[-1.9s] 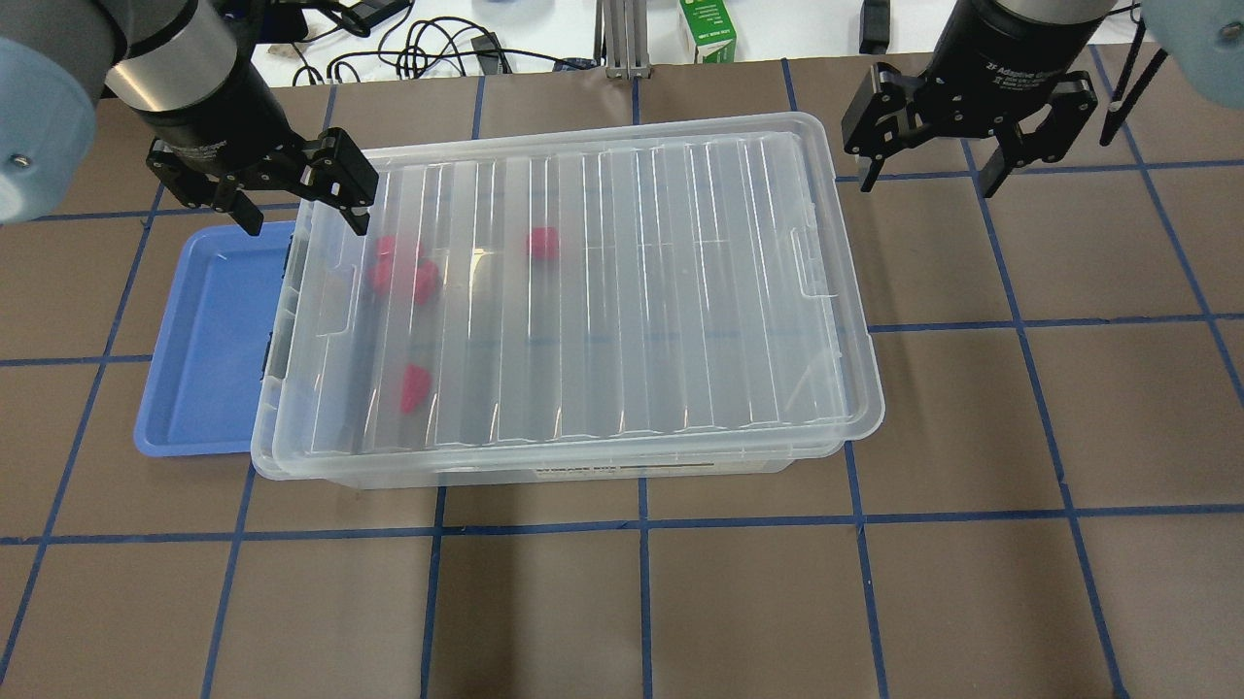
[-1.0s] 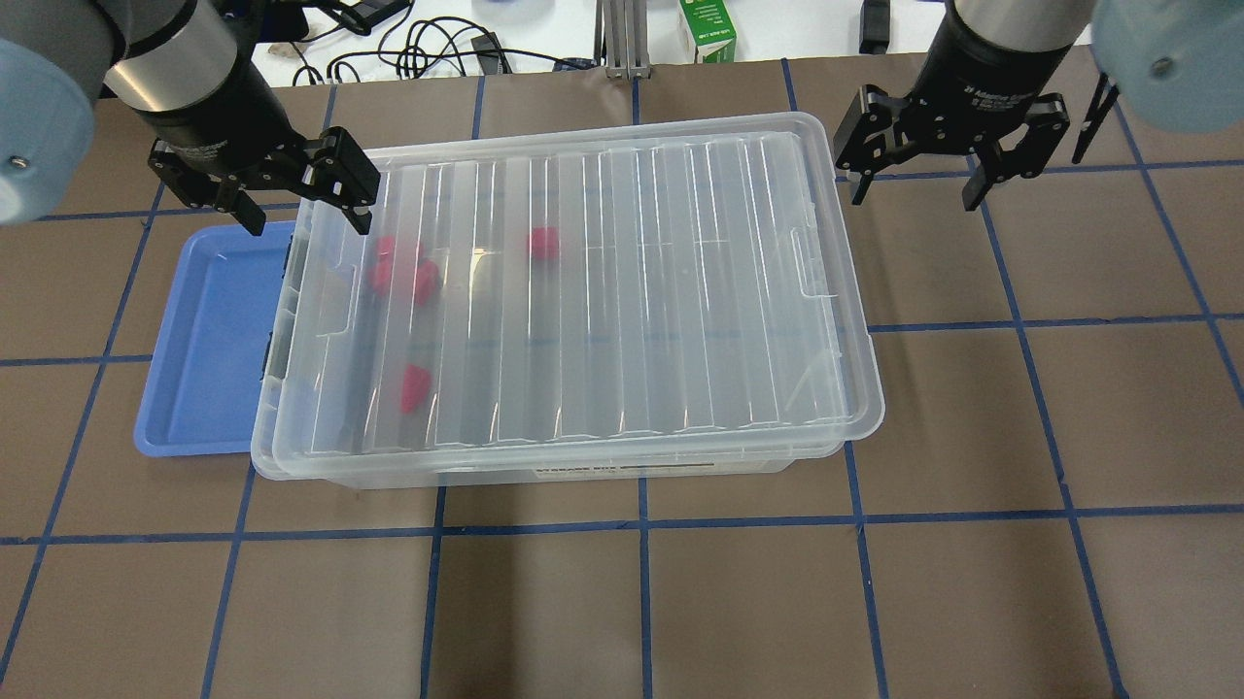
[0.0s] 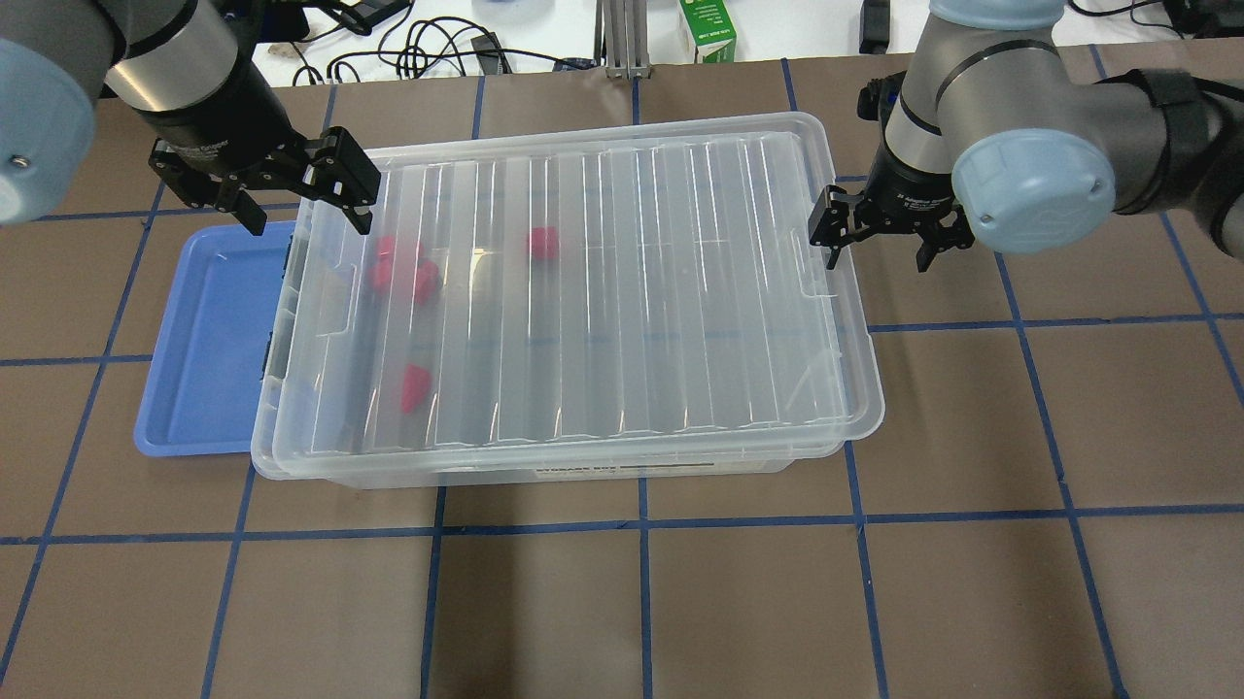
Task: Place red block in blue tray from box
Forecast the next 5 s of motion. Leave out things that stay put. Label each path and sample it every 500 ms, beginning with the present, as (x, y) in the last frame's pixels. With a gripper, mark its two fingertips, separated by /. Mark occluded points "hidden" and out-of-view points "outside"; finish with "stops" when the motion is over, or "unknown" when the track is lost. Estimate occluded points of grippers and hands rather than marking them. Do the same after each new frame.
clear plastic lid: (571, 289) (655, 284) (726, 279) (761, 276) stops
red block: (410, 388) (410, 388) (410, 388) (410, 388) (410, 388) (410, 388) (410, 388) (410, 388) (415, 391) (371, 329) (264, 266)
robot's left gripper: (267, 228)/(364, 226) (268, 228)/(364, 226) (270, 236)/(366, 235) (313, 300)/(399, 309) (353, 352)/(426, 369) (376, 379)/(442, 395) (385, 381)/(449, 396) (394, 386)/(454, 399) (412, 390)/(440, 396) (391, 341)/(417, 345) (259, 263)/(289, 263)
robot's right gripper: (836, 259)/(919, 262) (909, 253)/(995, 249) (986, 248)/(1075, 245) (1025, 249)/(1115, 246) (1028, 235)/(1118, 234) (974, 169)/(1074, 173) (859, 166)/(966, 176) (846, 171)/(953, 181) (845, 171)/(952, 181) (848, 173)/(955, 182) (936, 161)/(1043, 165)

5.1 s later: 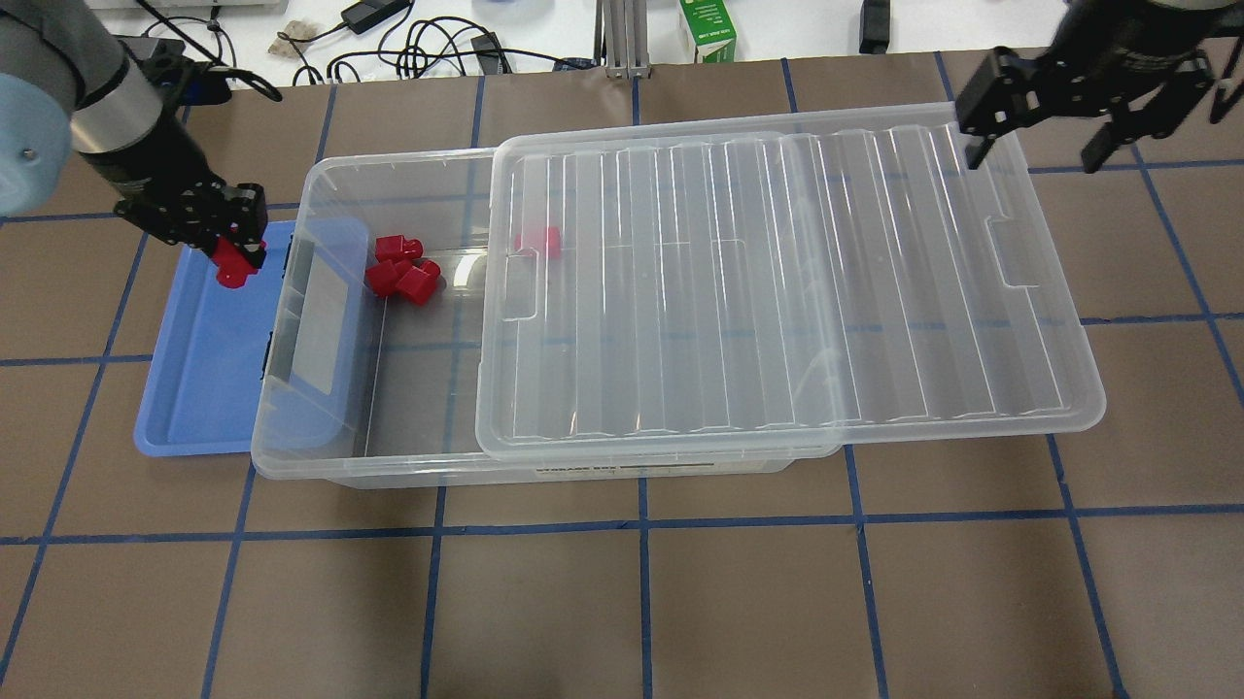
clear plastic lid: (768, 276) (768, 276) (768, 276) (745, 278) (701, 281) (657, 285) (592, 289) (579, 289) stops
red block: (231, 262) (212, 307) (221, 338) (234, 348) stops
robot's left gripper: (229, 264)/(259, 264) (185, 307)/(210, 308) (217, 336)/(240, 338) (204, 342)/(248, 341) (139, 277)/(212, 275) (163, 208)/(252, 210) (286, 210)/(385, 216) (259, 215)/(358, 213) (274, 244)/(372, 243) stops
robot's right gripper: (980, 160)/(1087, 165) (1149, 204)/outside (1096, 276)/(1181, 276) (1061, 281)/(1144, 284) (1010, 275)/(1092, 279) (946, 273)/(1029, 276) (881, 273)/(965, 278) (868, 257)/(952, 262) (883, 174)/(982, 177) (839, 165)/(946, 159) (834, 167)/(941, 161)

